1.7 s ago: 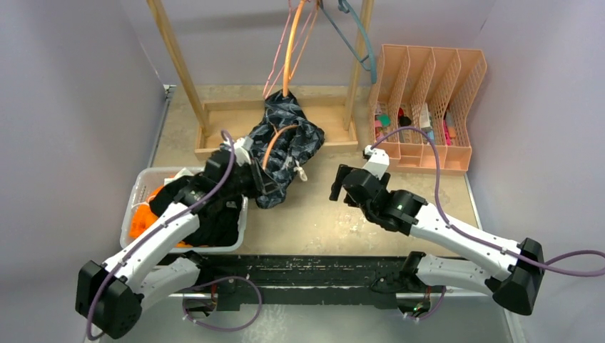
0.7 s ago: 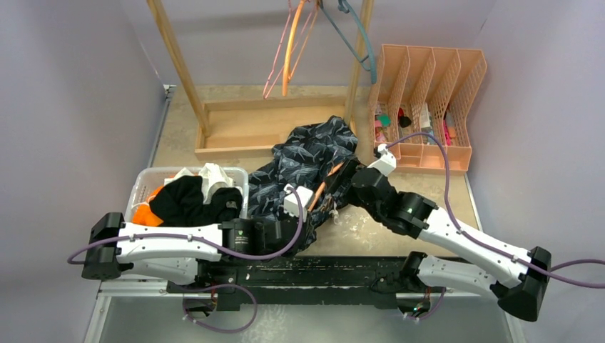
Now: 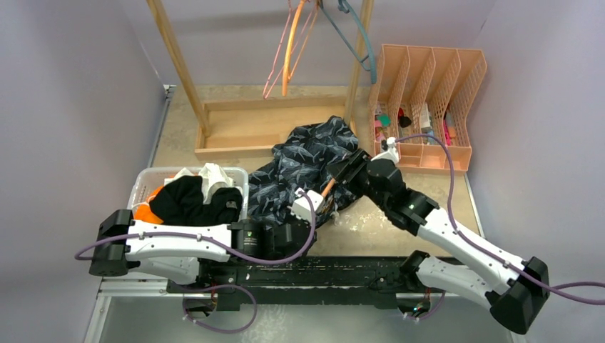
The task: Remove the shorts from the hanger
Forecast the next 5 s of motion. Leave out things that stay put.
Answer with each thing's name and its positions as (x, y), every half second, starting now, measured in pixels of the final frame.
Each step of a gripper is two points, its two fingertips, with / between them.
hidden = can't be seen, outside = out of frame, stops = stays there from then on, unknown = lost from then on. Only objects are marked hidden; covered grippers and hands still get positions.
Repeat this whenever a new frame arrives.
robot's left gripper: (310, 224)/(314, 227) (308, 220)/(312, 222) (305, 218)/(309, 220) (309, 217)/(313, 219) (303, 214)/(317, 220) (296, 201)/(318, 208) (296, 220)/(314, 215) (312, 227)/(313, 227) (305, 225)/(307, 225) (309, 236)/(313, 236) (306, 248)/(307, 248)
robot's right gripper: (328, 167)/(341, 176) (321, 171)/(331, 177) (318, 169)/(323, 172) (318, 171)/(325, 175) (321, 171)/(322, 172) (324, 180)/(326, 181) (324, 180)/(326, 181) (323, 180)/(325, 181) (322, 177)/(323, 178) (323, 181)/(325, 182) (325, 180)/(327, 182)

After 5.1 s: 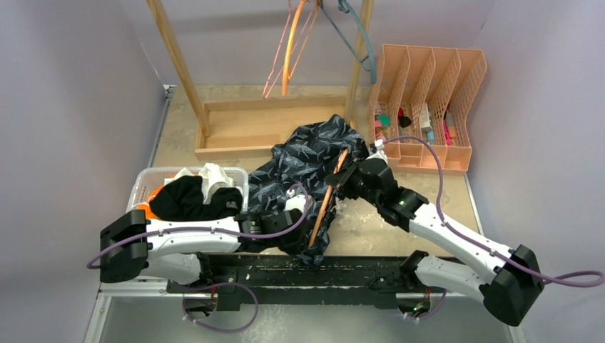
orange hanger with wavy bar: (327, 199) (321, 191) (322, 191) (324, 193) (325, 186) (333, 192) (332, 199) (332, 203) (331, 201) (331, 198) (326, 196)
robot's left gripper: (304, 247)/(306, 247) (290, 233)/(291, 233) (292, 232)/(293, 233) (291, 228)/(292, 228) (297, 218)/(298, 218) (293, 216)/(295, 217) (295, 210)/(303, 211) (311, 233)/(327, 236) (309, 226)/(327, 230) (321, 237)/(338, 242) (321, 237)/(324, 237)

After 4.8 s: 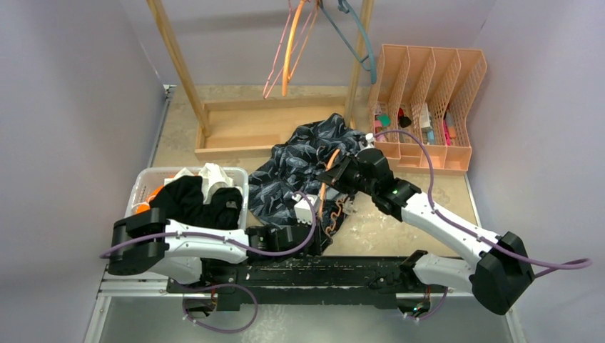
dark patterned shorts: (303, 179) (303, 181) (303, 182) (303, 184) (303, 184) (303, 185) (300, 188) (299, 193) (302, 205) (308, 218) (311, 223)
orange hanger with wavy bar: (328, 196) (322, 195) (317, 194) (311, 192) (290, 189) (265, 178) (239, 137) (237, 127) (238, 121) (240, 119) (236, 114)
robot's left gripper: (329, 238)/(331, 239) (303, 235)/(306, 236) (299, 237)/(302, 238) (297, 237)/(300, 238) (272, 244)/(275, 245) (260, 230)/(263, 230) (252, 200)/(255, 200) (251, 196)/(255, 196) (250, 186)/(254, 186) (253, 185)/(256, 185) (257, 183)/(261, 183)
robot's right gripper: (318, 177)/(319, 178) (324, 166)/(338, 174) (323, 167)/(344, 167) (333, 153)/(335, 153) (344, 153)/(344, 153) (333, 185)/(333, 185) (309, 197)/(309, 197) (326, 173)/(326, 173) (334, 171)/(334, 171) (324, 163)/(324, 163) (358, 153)/(358, 153)

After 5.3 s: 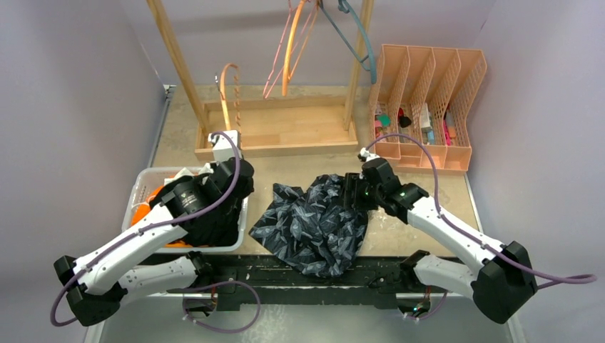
orange hanger with wavy bar: (230, 108) (231, 75) (242, 60) (245, 50) (249, 40) (251, 36) (254, 35) (255, 35) (256, 35) (251, 39) (247, 42)
robot's left gripper: (243, 173)/(247, 173) (237, 141)/(240, 141) (237, 117)/(241, 117) (238, 103)/(242, 103) (243, 94)/(247, 94) (246, 88)/(250, 88) (247, 84)/(251, 85) (249, 86)/(253, 86) (248, 87)/(252, 87) (232, 93)/(251, 94) (197, 128)/(227, 123)
robot's right gripper: (338, 202)/(354, 202) (335, 175)/(355, 174) (335, 176)/(356, 174) (335, 176)/(356, 175) (336, 175)/(356, 175) (338, 174)/(358, 175) (346, 170)/(367, 173) (346, 171)/(367, 174) (344, 174)/(365, 176) stops

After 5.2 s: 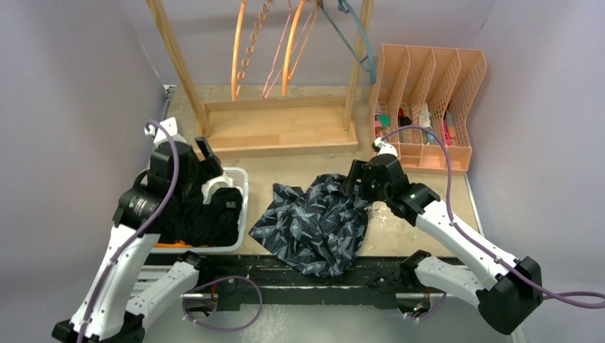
dark patterned shorts: (313, 226) (313, 226) (313, 226) (312, 226) (304, 226) (296, 216) (292, 214) (293, 218) (293, 217) (286, 205) (267, 184)
robot's left gripper: (192, 169)/(219, 159) (261, 196)/(282, 192) (317, 214)/(341, 220) (318, 213)/(339, 221) (333, 217)/(335, 218) (306, 195)/(308, 196) (287, 209)/(292, 210) (283, 217)/(310, 220) (292, 220)/(302, 221) (287, 198)/(291, 198) (260, 180)/(264, 180)
robot's right gripper: (343, 185)/(365, 189) (350, 181)/(372, 189) (376, 180)/(397, 198) (385, 182)/(401, 204) (384, 182)/(400, 204) (380, 180)/(397, 201) (378, 178)/(396, 198) (374, 179)/(393, 198) stops

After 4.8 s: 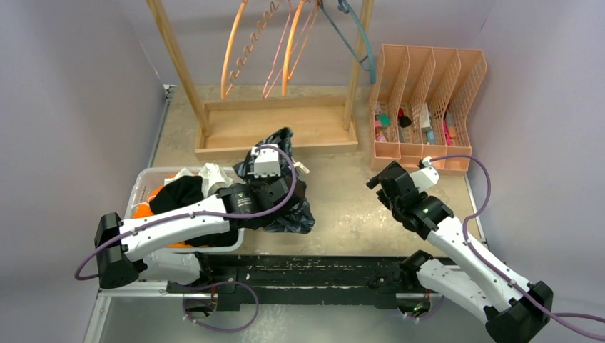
dark patterned shorts: (275, 185) (248, 185) (211, 171) (185, 176) (175, 189) (189, 199) (200, 190) (227, 174) (221, 180) (221, 182) (225, 184)
white laundry basket with clothes: (185, 209) (185, 209) (185, 209) (185, 209) (185, 209) (185, 209) (197, 200) (225, 181) (222, 186) stops
robot's left gripper: (270, 183)/(274, 183) (238, 180)/(242, 179) (203, 166)/(207, 164) (157, 168)/(160, 166) (168, 190)/(172, 187) (196, 203)/(198, 200) (217, 205)/(219, 202) (244, 180)/(247, 178) (220, 194)/(222, 191) (217, 193)/(230, 181) (183, 169)/(207, 152)

